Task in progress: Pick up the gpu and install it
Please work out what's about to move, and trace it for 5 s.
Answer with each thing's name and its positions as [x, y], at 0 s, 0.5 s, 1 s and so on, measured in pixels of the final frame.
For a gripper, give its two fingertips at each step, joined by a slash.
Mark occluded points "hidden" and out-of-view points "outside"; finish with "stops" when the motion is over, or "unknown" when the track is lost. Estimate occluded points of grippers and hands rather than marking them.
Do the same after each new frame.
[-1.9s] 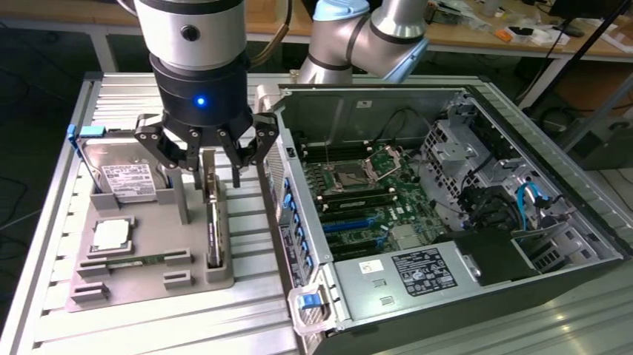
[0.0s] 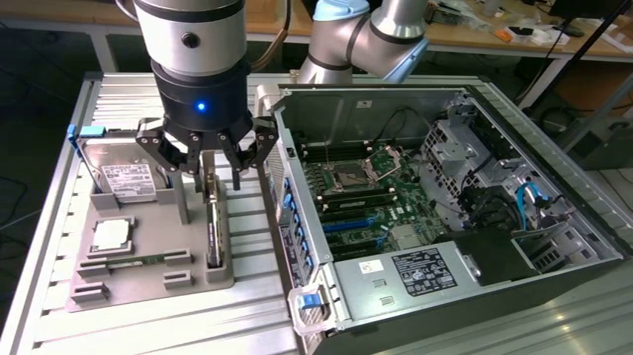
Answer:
gripper: [236, 185]/[203, 187] [236, 185]/[203, 188] [236, 185]/[203, 188] [236, 187]/[204, 189] [236, 192]/[204, 194] [236, 196]/[205, 199] [236, 201]/[205, 203] [236, 204]/[205, 207] stops

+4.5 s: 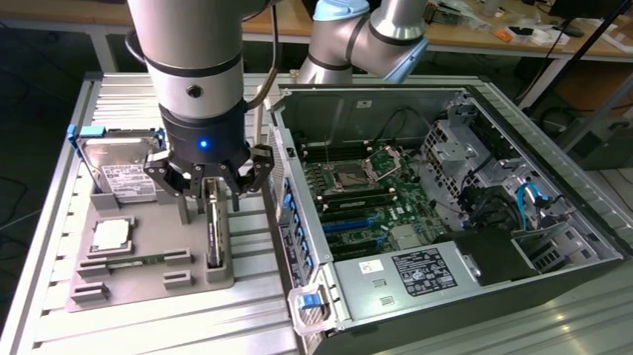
gripper: [235, 207]/[205, 209] [235, 208]/[205, 211] [234, 210]/[204, 213] [234, 212]/[204, 215] [234, 216]/[204, 218] [233, 217]/[204, 220] [231, 219]/[203, 222] stops

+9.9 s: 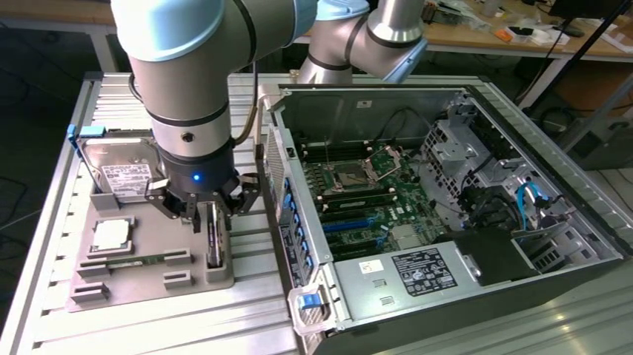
graphics card: [213, 210] [212, 210] [212, 210] [212, 210] [212, 210] [211, 209] [211, 207] [210, 201] [209, 196] [209, 193] [208, 190]
gripper: [228, 226]/[201, 229] [225, 227]/[204, 229] [222, 227]/[207, 229] [221, 227]/[208, 229] [221, 227]/[208, 229] [221, 227]/[208, 229] [220, 219]/[207, 220] [219, 215]/[206, 216] [219, 209]/[206, 211] [218, 205]/[205, 206] [218, 202]/[205, 204]

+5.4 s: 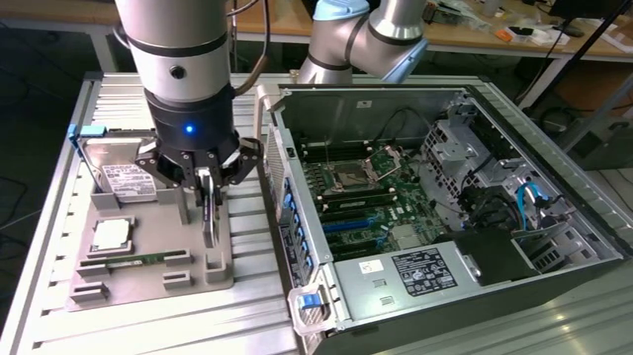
graphics card: [208, 187] [208, 185] [207, 184] [207, 182] [206, 180] [206, 178] [205, 176] [205, 173] [204, 170] [204, 167] [203, 164]
gripper: [218, 201]/[204, 202] [217, 199]/[204, 200] [217, 197]/[203, 198] [217, 195]/[203, 196] [216, 193]/[202, 194] [216, 191]/[202, 191] [216, 188]/[201, 189] [215, 185]/[201, 186] [214, 182]/[200, 183] [214, 180]/[199, 180] [214, 176]/[199, 177]

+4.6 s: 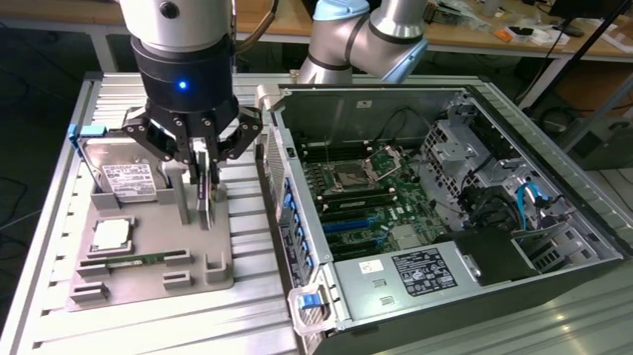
graphics card: [204, 167] [203, 164] [202, 162] [202, 160] [202, 159] [201, 158] stops
gripper: [214, 179]/[199, 180] [213, 176]/[198, 176] [213, 174]/[198, 175] [213, 172]/[198, 173] [213, 171]/[197, 171] [212, 170]/[197, 170] [212, 169]/[197, 169] stops

